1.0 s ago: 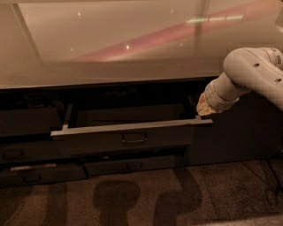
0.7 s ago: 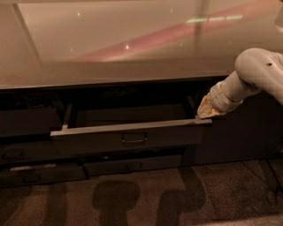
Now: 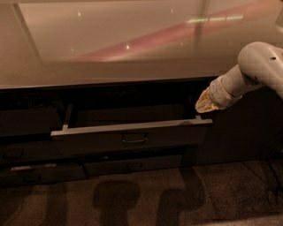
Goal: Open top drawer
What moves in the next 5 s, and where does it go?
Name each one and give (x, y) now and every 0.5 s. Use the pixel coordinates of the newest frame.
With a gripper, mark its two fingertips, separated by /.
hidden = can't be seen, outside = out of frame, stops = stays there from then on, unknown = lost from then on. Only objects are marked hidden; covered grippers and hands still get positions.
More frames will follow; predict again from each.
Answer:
gray drawer with metal handle: (132, 124) (132, 124) (132, 124) (132, 124) (132, 124) (132, 124) (132, 125) (132, 128) (133, 134) (135, 146) (136, 157)
green chip bag: (119, 89) (119, 89) (119, 89) (119, 89) (119, 89) (119, 89) (118, 90) (118, 94) (118, 100) (117, 113) (117, 125)
robot gripper: (195, 109)/(198, 112) (185, 105)/(187, 108) (178, 105)/(181, 108) (175, 107)/(178, 110) (173, 117)/(176, 120) (173, 117)/(176, 121) (172, 119)/(176, 123) (172, 123)/(177, 129) (170, 128)/(181, 139) (169, 128)/(196, 160) (175, 148)/(204, 181)

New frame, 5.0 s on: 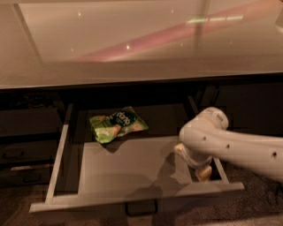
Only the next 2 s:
gray drawer with metal handle: (136, 157) (138, 166) (139, 168) stops
green chip bag: (117, 125) (118, 136) (118, 139) stops
robot gripper: (175, 148)/(204, 181) (180, 160)/(213, 202) (184, 163)/(215, 206) (185, 161)/(218, 206) (188, 156)/(226, 207)

